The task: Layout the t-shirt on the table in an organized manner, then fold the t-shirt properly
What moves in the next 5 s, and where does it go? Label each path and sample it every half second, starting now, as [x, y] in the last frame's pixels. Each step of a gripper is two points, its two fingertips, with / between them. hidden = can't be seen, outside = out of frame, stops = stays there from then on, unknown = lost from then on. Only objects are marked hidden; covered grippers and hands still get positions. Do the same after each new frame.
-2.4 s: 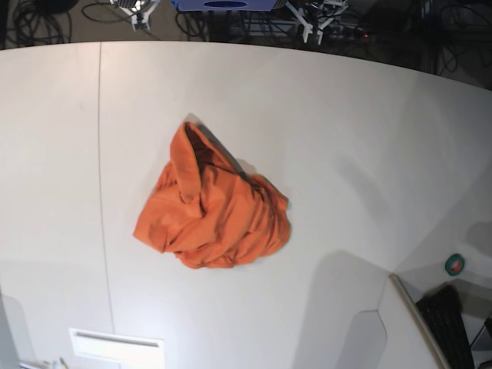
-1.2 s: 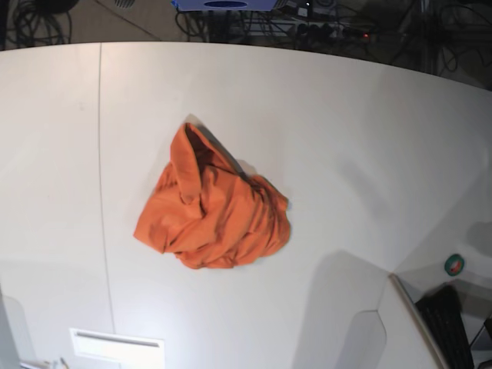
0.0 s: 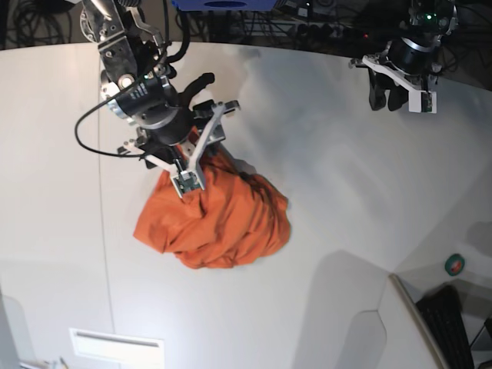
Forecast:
orange t-shirt: [213, 208] [213, 208] [210, 209] [209, 209] [208, 206] [211, 228] [218, 274] [208, 223] [209, 204] [213, 194] [216, 186]
robot's left gripper: [389, 107]/[374, 106] [396, 121]/[360, 121] [327, 149]/[291, 146] [260, 167]/[241, 164] [233, 170]/[199, 168] [239, 168]/[236, 169] [219, 342]/[215, 342] [245, 193]/[242, 193] [346, 143]/[306, 154] [382, 142]/[381, 142] [300, 142]/[300, 142]
robot's right gripper: [210, 160]/[184, 168] [199, 161]/[174, 163] [150, 168]/[149, 168] [152, 169]/[151, 169] [148, 168]/[147, 168] [151, 172]/[150, 172] [111, 308]/[110, 307] [129, 177]/[128, 177] [140, 125]/[139, 125] [170, 121]/[145, 125] [167, 196]/[142, 194]

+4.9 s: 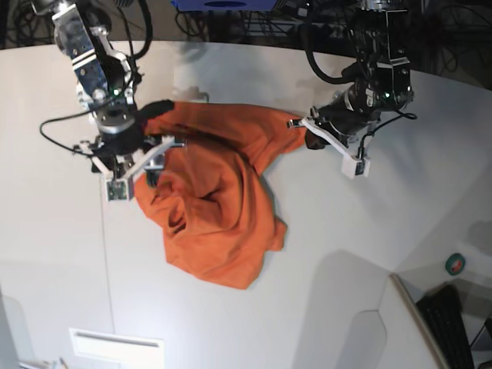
orange t-shirt: [216, 186] [216, 186] [196, 165] [188, 159] [180, 154] [177, 151] [164, 261] [100, 357] [133, 284] [166, 211] [172, 193]
robot's left gripper: [310, 145]/[310, 145] [278, 135]/[278, 135] [282, 109]/[282, 109] [286, 119]/[285, 119] [298, 101]/[258, 103] [275, 104]/[245, 106] [278, 219]/[277, 219] outside [273, 242]/[272, 243] [292, 145]/[291, 146] [290, 129]/[289, 129]
robot's right gripper: [153, 186]/[129, 185] [167, 189]/[144, 185] [86, 162]/[85, 161] [51, 168]/[50, 167] [56, 163]/[55, 162] [56, 164]/[55, 163] [78, 221]/[77, 220] outside [53, 241]/[52, 241] [83, 131]/[75, 125] [77, 160]/[57, 150]

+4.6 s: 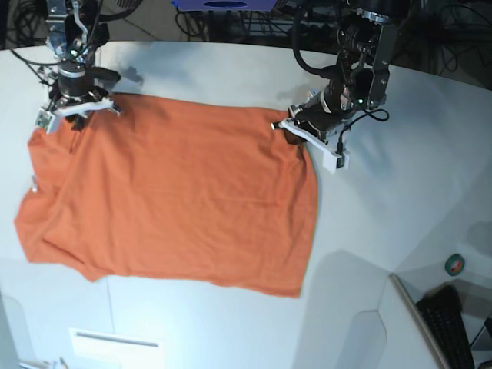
orange t-shirt: [172, 196] [172, 192] [172, 189] [172, 189] [167, 246] [161, 304] [108, 355] [146, 285] [163, 249] [166, 240] [167, 236]
robot's left gripper: [290, 140]/[289, 141] [290, 129]/[289, 129] [291, 127]/[289, 127] [290, 127]/[289, 127] [293, 136]/[292, 136] [286, 299]/[285, 299] outside [273, 250]/[272, 250] [285, 186]/[284, 187] [352, 177]/[314, 190] [333, 142]/[303, 158]
robot's right gripper: [78, 129]/[70, 124] [69, 164]/[50, 153] [76, 159]/[58, 149] [57, 142]/[56, 141] [41, 141]/[40, 140] [12, 295]/[11, 295] outside [16, 235]/[16, 235] [40, 159]/[40, 159] [36, 150]/[35, 150] [40, 145]/[39, 145]

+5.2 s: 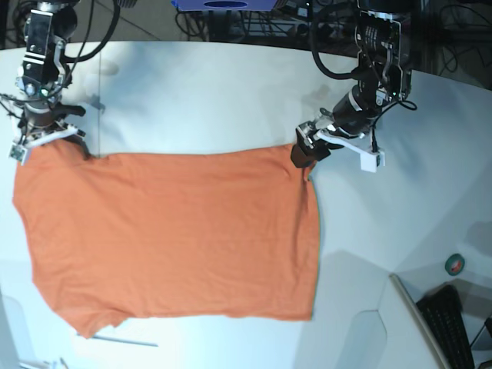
orange t-shirt: [167, 236] [173, 231] [178, 225] [180, 224] [183, 220] [189, 214] [198, 211] [198, 227] [197, 232] [196, 234] [196, 236]
robot's left gripper: [330, 144]/[300, 160] [308, 152]/[293, 159] [321, 130]/[312, 134] [335, 111]/[310, 125] [335, 137]/[312, 154] [333, 127]/[333, 128] [350, 140]/[350, 141] [352, 177]/[351, 178] [342, 198]/[341, 199] [345, 214]/[344, 215] [341, 215]/[340, 216]
robot's right gripper: [39, 145]/[39, 145] [40, 146]/[39, 146] [40, 147]/[39, 147] [40, 145]/[39, 144] [40, 146]/[39, 146] [51, 131]/[50, 130] [63, 156]/[62, 155] [66, 198]/[66, 198] [83, 232]/[82, 232] [91, 247]/[90, 247] [96, 254]/[95, 254]

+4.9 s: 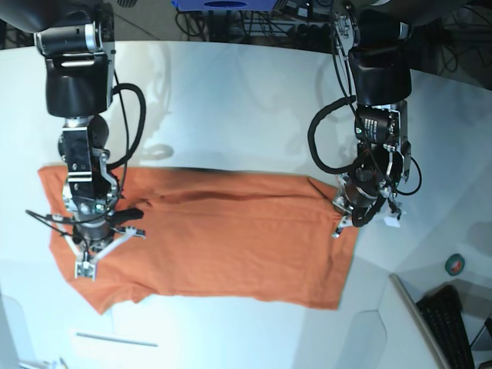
orange t-shirt: [196, 236] [197, 237] [199, 238] [200, 239] [202, 213] [207, 203] [207, 201] [207, 201] [197, 205] [190, 202] [192, 201]
robot's left gripper: [341, 212]/[340, 213] [339, 224]/[339, 225] [340, 229]/[339, 230] [340, 194]/[339, 194] [359, 143]/[358, 144] [367, 114]/[350, 132] [399, 115]/[378, 137] [344, 167]/[344, 167] [336, 180]/[336, 180] [346, 153]/[346, 153] [352, 142]/[352, 142]
robot's right gripper: [96, 252]/[95, 252] [98, 261]/[97, 261] [98, 263]/[97, 263] [76, 197]/[75, 197] [84, 125]/[83, 125] [88, 115]/[87, 114] [84, 108]/[78, 106] [149, 162]/[149, 163] [122, 162]/[121, 162] [116, 156]/[116, 156] [114, 166]/[114, 166]

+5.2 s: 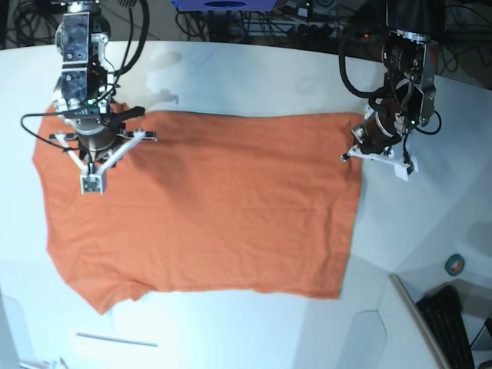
orange t-shirt: [194, 201] [194, 201] [194, 201] [194, 200] [194, 199] [196, 198] [201, 195] [211, 192] [211, 201] [211, 210] [211, 217]
robot's left gripper: [358, 152]/[358, 152] [369, 130]/[369, 130] [373, 116]/[353, 129] [344, 124]/[339, 127] [343, 123]/[343, 124] [347, 123]/[347, 123] [359, 121]/[358, 122] [358, 137]/[357, 138] [356, 167]/[356, 168] [352, 190]/[351, 191] [353, 194]/[353, 195]
robot's right gripper: [110, 169]/[110, 169] [76, 152]/[62, 146] [80, 149]/[60, 140] [47, 137]/[29, 122] [59, 107]/[43, 93] [74, 111]/[57, 98] [67, 102]/[66, 101] [68, 139]/[68, 139] [75, 184]/[75, 183] [70, 196]/[70, 195] [79, 210]/[79, 210]

